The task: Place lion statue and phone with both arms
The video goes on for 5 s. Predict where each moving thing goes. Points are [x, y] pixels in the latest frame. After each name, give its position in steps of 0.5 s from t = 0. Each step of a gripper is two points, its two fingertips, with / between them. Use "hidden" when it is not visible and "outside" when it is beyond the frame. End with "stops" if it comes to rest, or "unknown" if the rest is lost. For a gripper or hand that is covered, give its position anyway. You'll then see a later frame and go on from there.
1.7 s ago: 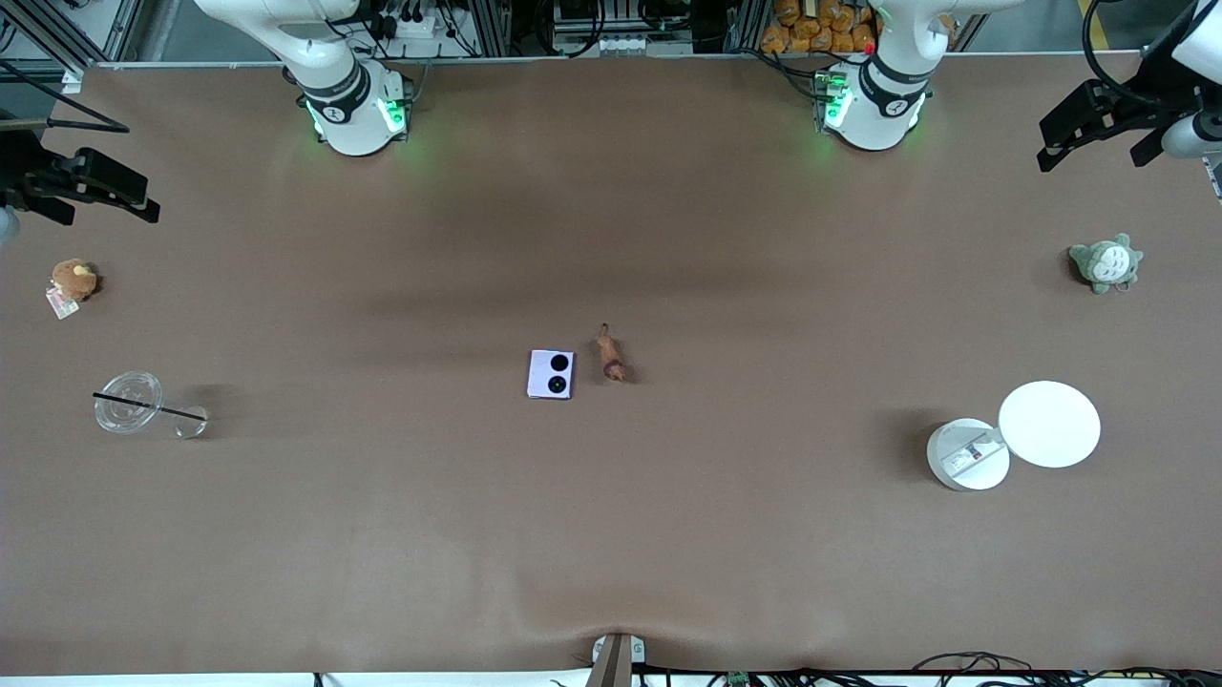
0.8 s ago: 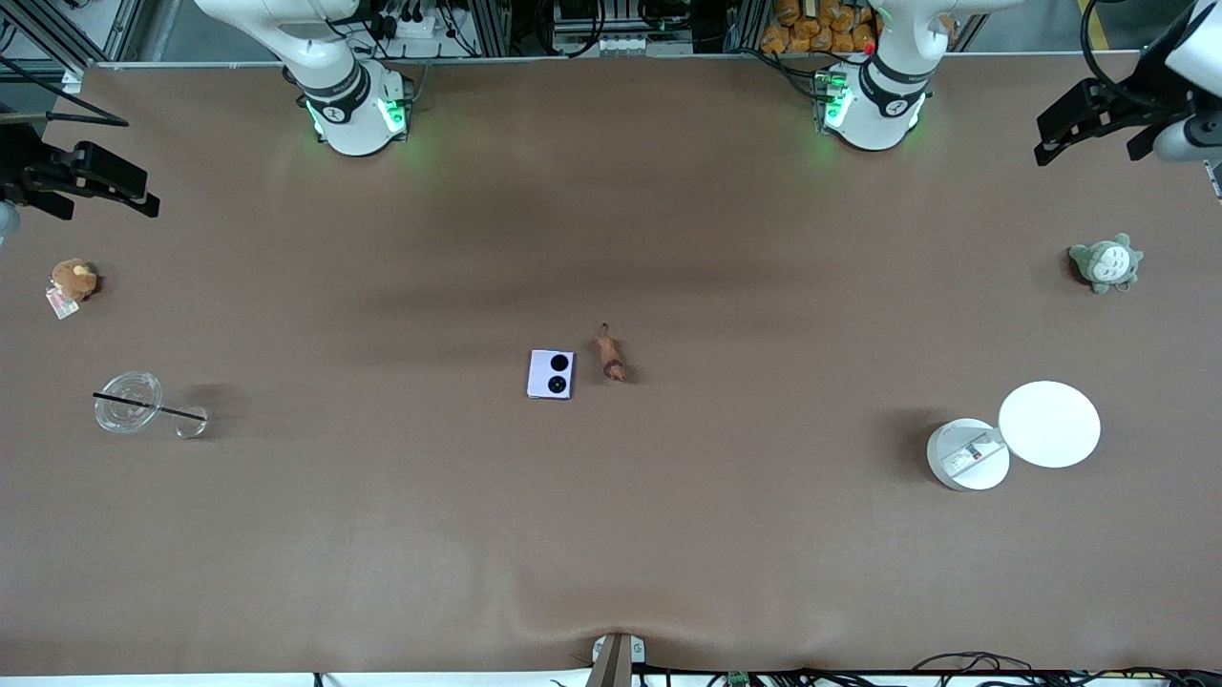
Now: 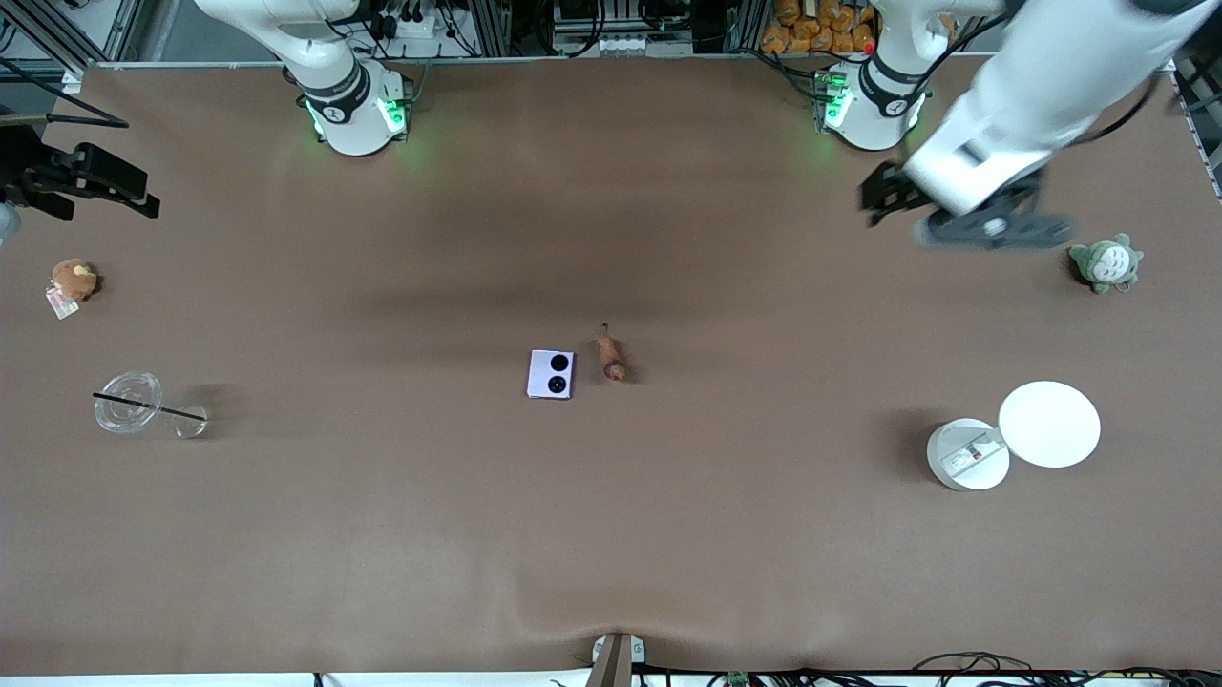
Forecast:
robot's left gripper: [875, 223]/[953, 225] [722, 299]/[785, 299] [638, 328]/[693, 320] [590, 352]/[639, 338] [582, 357]/[623, 346] [589, 359]/[619, 351] [594, 359]/[616, 353] [601, 365]/[619, 361] [683, 388]/[703, 386] [760, 379]/[781, 378] [801, 375]/[821, 374]
robot's right gripper: [78, 214]/[156, 211] [78, 213]/[156, 210] [93, 225]/[169, 222] [107, 239]/[181, 234] [150, 237]/[217, 239] [197, 243]/[262, 245] [256, 257]/[320, 260] [342, 271]/[405, 279] [392, 288]/[454, 293] [471, 338]/[527, 339] [508, 365]/[558, 364]

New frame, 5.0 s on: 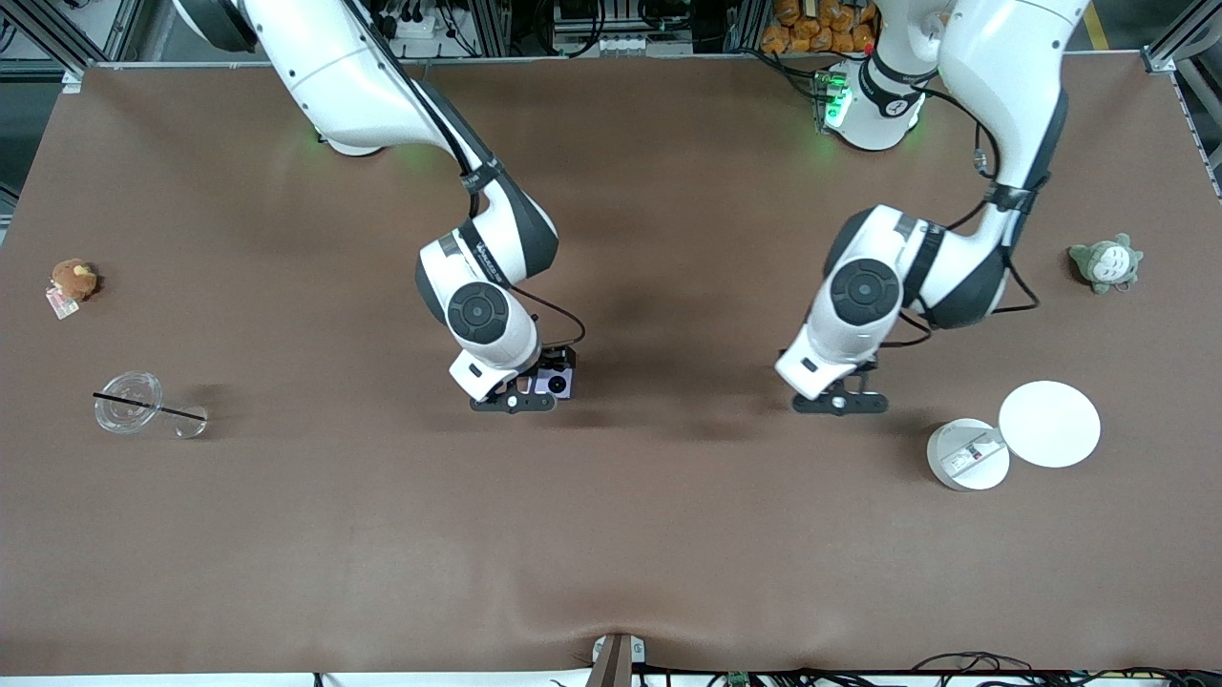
lavender folded phone: [550, 374] [550, 374] [550, 374] [550, 374] [550, 374] [521, 391] [449, 411] [362, 415] [297, 410] [279, 410] [278, 410]
robot's left gripper: [808, 376]/[828, 376] [849, 397]/[869, 398] [872, 406]/[892, 410] [883, 413]/[903, 418] [891, 415]/[911, 420] [891, 415]/[912, 421] [883, 414]/[937, 427] [876, 399]/[933, 414] [915, 354]/[983, 368] [971, 294]/[1056, 304] [1026, 231]/[1122, 235]
robot's right gripper: [508, 366]/[559, 365] [521, 371]/[570, 368] [526, 371]/[575, 368] [527, 374]/[576, 370] [531, 377]/[572, 374] [511, 387]/[554, 386] [432, 412]/[478, 419] [333, 408]/[378, 419] [281, 408]/[322, 415] [263, 408]/[303, 413] [266, 406]/[305, 411]

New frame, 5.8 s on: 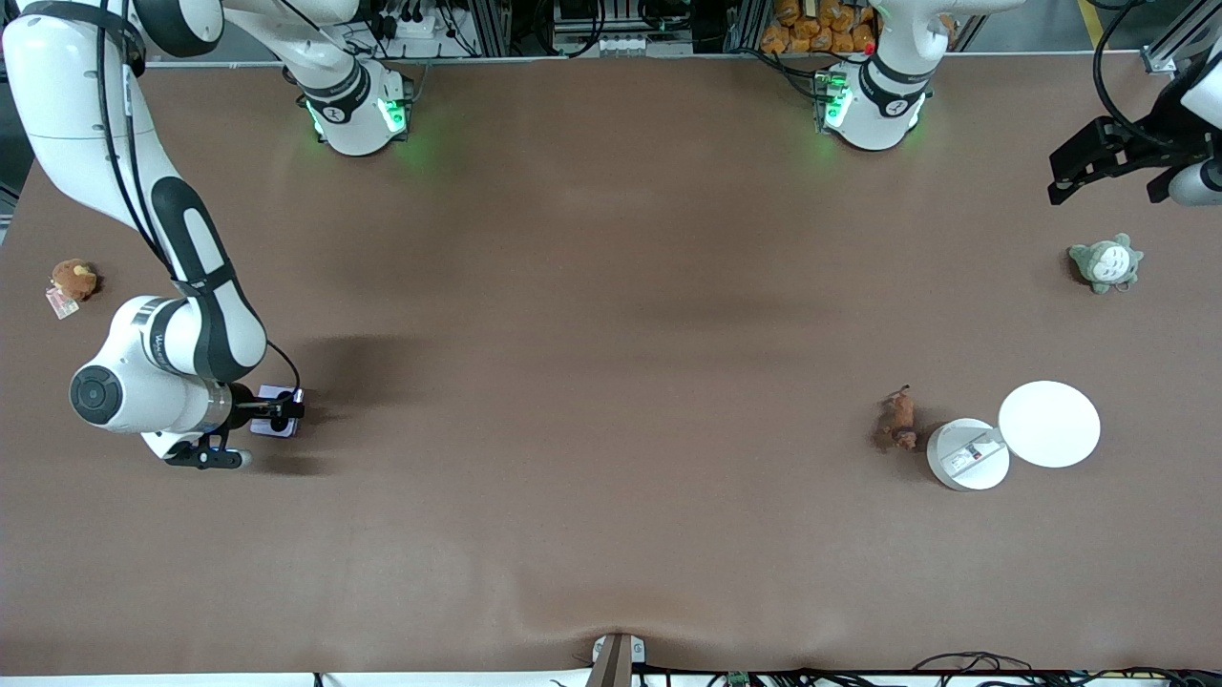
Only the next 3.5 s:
robot's left gripper: [1056, 201]/[1148, 197] [1067, 197]/[1159, 190] [1083, 199]/[1169, 191] [1078, 206]/[1161, 200] [1031, 214]/[1112, 211] [1014, 209]/[1098, 207] [1017, 202]/[1099, 201] [1029, 187]/[1114, 185]
robot's right gripper: [258, 410]/[297, 411] [253, 409]/[299, 411] [227, 415]/[277, 415] [178, 423]/[236, 419] [148, 401]/[212, 392] [42, 283]/[122, 271] outside/[73, 191] [34, 188]/[112, 178]

